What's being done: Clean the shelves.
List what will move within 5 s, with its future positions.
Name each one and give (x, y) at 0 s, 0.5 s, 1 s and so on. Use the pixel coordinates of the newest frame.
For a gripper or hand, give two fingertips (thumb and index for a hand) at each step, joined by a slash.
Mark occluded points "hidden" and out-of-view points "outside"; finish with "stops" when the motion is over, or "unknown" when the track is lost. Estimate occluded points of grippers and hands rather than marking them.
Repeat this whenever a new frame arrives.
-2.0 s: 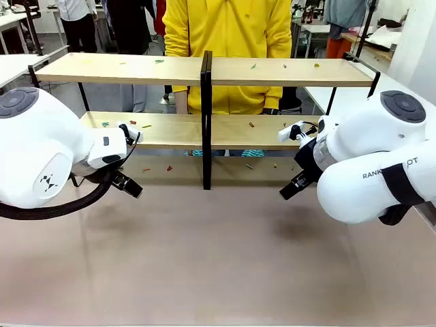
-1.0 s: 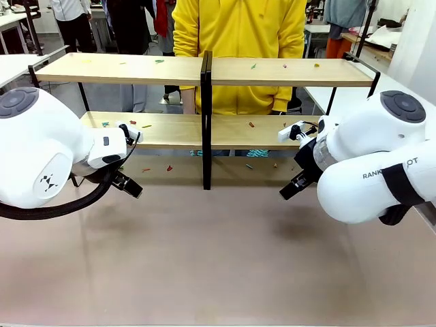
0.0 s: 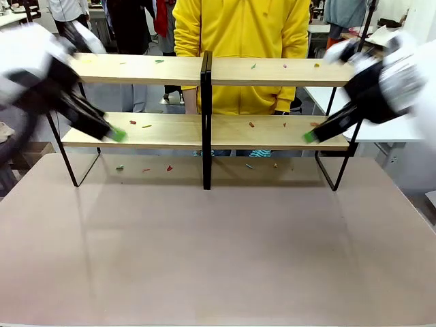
turquoise microfiber duster: (238, 142) (238, 139) (242, 124) (258, 74) hidden hidden hidden (191, 3) (175, 12) (174, 13) (174, 15)
turquoise microfiber duster: (242, 145) (243, 145) (246, 145) (253, 144) stops
hand on the left: (198, 132)/(194, 142) (201, 123)/(198, 132) (209, 103)/(206, 112) (230, 55)/(228, 63) outside outside outside (193, 4)/(184, 3) (198, 19)/(184, 15) (200, 20)/(185, 16) (200, 22)/(185, 18)
robot's left gripper: (119, 138)/(102, 116) outside (12, 36)/outside (18, 66)/outside (1, 67)/outside (7, 69)/outside (6, 68)/outside (6, 68)/outside (6, 68)/outside (6, 68)/outside (46, 44)/(31, 60)
robot's right gripper: (331, 122)/(307, 137) (410, 71)/(389, 88) (412, 69)/(391, 87) (406, 75)/(385, 91) (406, 79)/(385, 94) (406, 77)/(385, 92) (408, 73)/(385, 70) (403, 75)/(377, 69) (407, 71)/(380, 65) stops

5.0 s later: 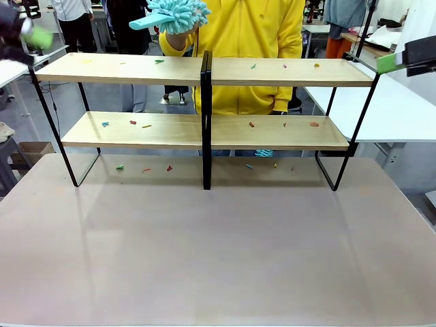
turquoise microfiber duster: (253, 144) (253, 144) (253, 144) (253, 144) (253, 144) (253, 144) (250, 144) (246, 145) (242, 145) (238, 147) (234, 148)
hand on the left: (200, 22)/(185, 18) (198, 22)/(184, 18) (197, 22)/(184, 18) (197, 21)/(183, 17) (198, 22)/(183, 18) (197, 21)/(183, 17) (208, 56)/(197, 56) (219, 91)/(211, 95) (230, 125)/(225, 134) (217, 133)/(213, 142) (203, 141)/(200, 150)
hand on the right: (270, 134)/(272, 144) (270, 134)/(272, 144) (270, 134)/(272, 144) (270, 134)/(272, 144) (270, 134)/(272, 144) (270, 134)/(272, 144) (269, 135)/(271, 145) (268, 135)/(270, 146) (268, 136)/(268, 146) (260, 139)/(259, 150) (253, 143)/(250, 153)
robot's left gripper: (46, 44)/(31, 60) outside/(68, 35) outside/(101, 25) outside/(145, 35) (157, 12)/(155, 25) (156, 14)/(156, 15) (156, 10)/(156, 16) outside outside outside outside

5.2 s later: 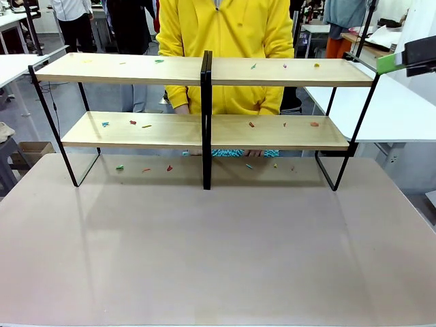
turquoise microfiber duster: hidden hidden (14, 1) (89, 29) hidden hidden hidden hidden (99, 178) (119, 187) (181, 183)
turquoise microfiber duster: (233, 149) (228, 141) (234, 74) (236, 21) (247, 33) (258, 45) (284, 48) (310, 51) (334, 53) (346, 54) (346, 52)
thin green paper scrap: (253, 66) (253, 66) (253, 66) (253, 66) hidden hidden hidden hidden hidden (386, 125) (365, 172)
small pink paper scrap: (285, 66) (285, 66) (285, 66) (285, 66) (285, 66) (285, 66) hidden hidden hidden (373, 125) (347, 172)
dark yellow paper scrap: (317, 65) (317, 65) (317, 65) (317, 65) (317, 65) (317, 65) hidden hidden hidden hidden (335, 163)
hand on the left: (198, 144)/(196, 153) (196, 120)/(193, 130) (207, 70)/(203, 78) (222, 25)/(222, 33) (239, 21)/(237, 29) (257, 18)/(253, 26) (278, 21)/(275, 30) (299, 25)/(298, 35) (317, 28)/(316, 38) (324, 30)/(322, 40) (320, 29)/(318, 40)
hand on the right: (250, 144)/(246, 155) (255, 144)/(252, 154) (269, 138)/(269, 148) (278, 134)/(279, 144) (281, 133)/(283, 144) (285, 133)/(287, 143) (286, 133)/(288, 143) (288, 132)/(290, 143) stops
robot's left gripper: outside outside outside (44, 43)/(46, 50) outside outside outside outside (7, 204)/(9, 208) (34, 211)/(35, 216) (133, 209)/(131, 212)

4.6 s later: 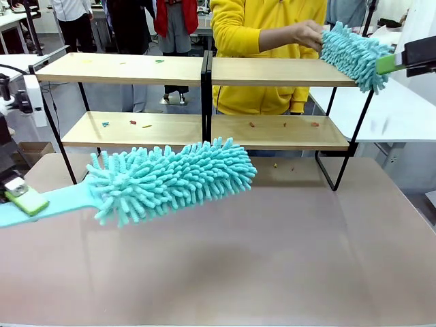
turquoise microfiber duster: (123, 189) (196, 181) (215, 169) (227, 154) (228, 139) (230, 131) (247, 128) (267, 126) (296, 132) (312, 141) (305, 147)
turquoise microfiber duster: (349, 54) (345, 51) hidden hidden hidden hidden hidden (172, 20) (169, 33) (127, 31) (96, 33)
thin green paper scrap: (386, 125) (360, 184) stops
small pink paper scrap: (373, 125) (341, 183) stops
hand on the left: (326, 30)/(323, 40) (318, 29)/(317, 40) (247, 91)/(244, 101) (196, 130)/(191, 139) (186, 133)/(182, 142) (185, 126)/(181, 135) (175, 71)/(170, 81) (161, 5)/(156, 16) (168, 5)/(160, 12) (134, 3)/(123, 5) (107, 4)/(94, 6)
hand on the right: (291, 132)/(292, 142) (291, 132)/(292, 142) (283, 136)/(283, 147) (276, 140)/(275, 151) (271, 142)/(270, 153) (268, 142)/(267, 152) (270, 140)/(270, 150) (274, 138)/(275, 148) (278, 135)/(279, 145) (276, 135)/(276, 145) (272, 137)/(272, 147)
robot's left gripper: (38, 212)/(39, 216) (157, 205)/(154, 207) (206, 189)/(202, 192) (210, 186)/(206, 188) (223, 144)/(219, 147) (233, 157)/(229, 159) (249, 144)/(244, 146) (269, 147)/(264, 148) (294, 155)/(290, 156) (302, 159)/(298, 160) (295, 166)/(291, 167)

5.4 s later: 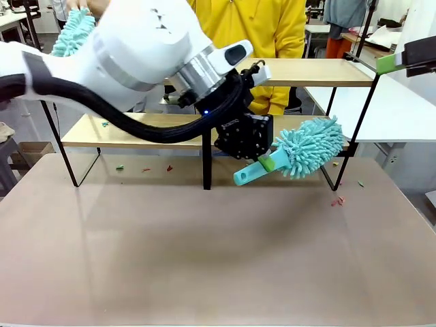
turquoise microfiber duster: (294, 152) (285, 171) (274, 175) (240, 129) (191, 63) hidden hidden hidden hidden (28, 154) (34, 180)
turquoise microfiber duster: (73, 35) (33, 40) hidden (173, 57) (196, 123) (206, 142) (206, 140) (206, 132) (210, 120) (231, 139) (270, 142)
hand on the left: (86, 6)/(73, 9) outside outside outside (177, 111)/(174, 120) (184, 138)/(182, 149) (189, 131)/(186, 142) (194, 116)/(190, 126) (209, 94)/(204, 101) (238, 109)/(230, 112) (270, 111)/(261, 116)
hand on the right: (268, 138)/(268, 149) (266, 140)/(266, 150) (265, 140)/(264, 150) (264, 141)/(262, 152) (265, 142)/(263, 153) (267, 142)/(266, 153) (268, 141)/(266, 152) (270, 140)/(269, 151) (279, 135)/(280, 145) (285, 130)/(286, 140) (287, 127)/(288, 137)
robot's left gripper: (271, 169)/(267, 170) (255, 185)/(251, 186) (233, 193)/(229, 194) (208, 154)/(206, 157) outside outside outside outside outside outside outside

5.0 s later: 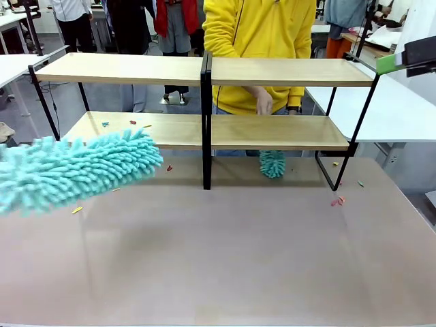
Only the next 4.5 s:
turquoise microfiber duster: (34, 180) (87, 129) (97, 129) (108, 128) (136, 133) (149, 135) (139, 132) (109, 121) (79, 109) (98, 126)
turquoise microfiber duster: (270, 142) (290, 146) (301, 146) (312, 146) (303, 137) (287, 131) (260, 131) hidden hidden (182, 122)
blue paper scrap: (105, 124) hidden hidden hidden hidden hidden hidden hidden (67, 176) (67, 176)
red paper scrap: (133, 123) hidden hidden hidden hidden (133, 123) hidden hidden (48, 179) (48, 179)
thin yellow paper scrap: (146, 126) (146, 126) (146, 126) (146, 126) hidden hidden hidden hidden (47, 186) (47, 186)
tiny pinkish paper scrap: (293, 169) hidden hidden hidden hidden (343, 178) stops
hand on the left: (270, 111)/(261, 116) (287, 112)/(279, 118) (293, 112)/(285, 118) (298, 112)/(290, 119) (285, 102)/(281, 112) (265, 100)/(261, 110) (234, 112)/(226, 117) (209, 127)/(204, 135) (184, 142)/(181, 153) (169, 106)/(163, 113)
hand on the right: (287, 127)/(288, 137) (288, 127)/(290, 137) (289, 127)/(290, 137) (290, 127)/(291, 137) (289, 127)/(290, 137) (288, 128)/(290, 138) (287, 132)/(288, 142) (278, 139)/(279, 149) (269, 145)/(269, 155) (262, 145)/(261, 155)
robot's left gripper: outside (51, 156)/(48, 158) (74, 150)/(71, 152) (85, 150)/(81, 152) (118, 163)/(114, 164) (146, 158)/(142, 159) (132, 156)/(128, 157) (71, 148)/(66, 150) (77, 123)/(72, 125) (87, 146)/(82, 148)

